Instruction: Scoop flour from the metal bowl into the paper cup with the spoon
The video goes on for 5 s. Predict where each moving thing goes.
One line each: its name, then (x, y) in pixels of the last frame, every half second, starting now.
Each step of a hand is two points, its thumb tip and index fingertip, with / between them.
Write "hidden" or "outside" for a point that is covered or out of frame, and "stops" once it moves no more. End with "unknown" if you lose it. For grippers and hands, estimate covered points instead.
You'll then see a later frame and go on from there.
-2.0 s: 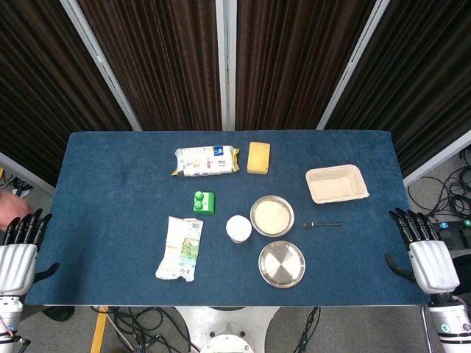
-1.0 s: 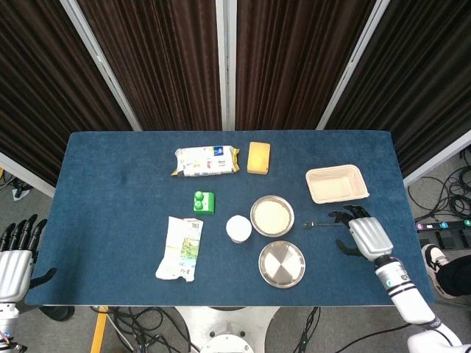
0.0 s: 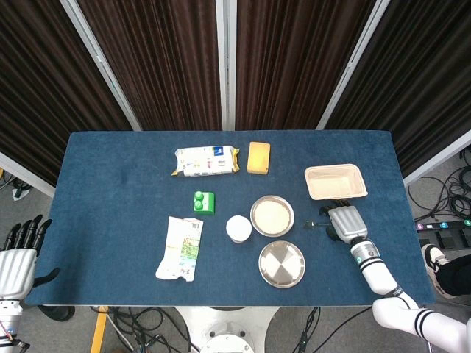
metal spoon: (322, 224) (322, 224) (324, 226) (323, 226) (324, 228) (323, 229) (325, 229) (316, 219) (296, 208) (283, 210) (278, 211)
right robot hand: (327, 228)/(320, 213) (328, 230)/(324, 219) (330, 230)/(326, 221) (328, 229)/(324, 221) (328, 231)/(324, 223) (327, 232)/(323, 224) (330, 232)/(326, 224) (325, 221)/(320, 213) (302, 209)/(297, 201) (288, 211)/(282, 202) (284, 211)/(277, 202)

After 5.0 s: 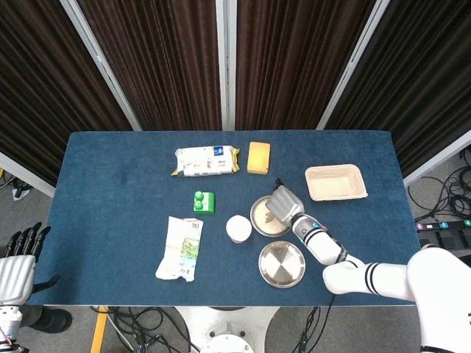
metal spoon: (278, 211) (285, 211) (282, 210) (260, 215) (252, 216) (246, 213) (244, 211) (248, 213) (264, 224) (288, 252) (285, 259)
right robot hand: (284, 211)/(277, 202) (292, 213)/(286, 204) (290, 212)/(281, 201) (267, 215)/(257, 204) (258, 215)/(248, 205) (258, 213)/(249, 203) (255, 213)/(247, 202) (258, 214)/(248, 205) (267, 224)/(256, 215) (292, 249)/(283, 236) (287, 261)/(278, 248)

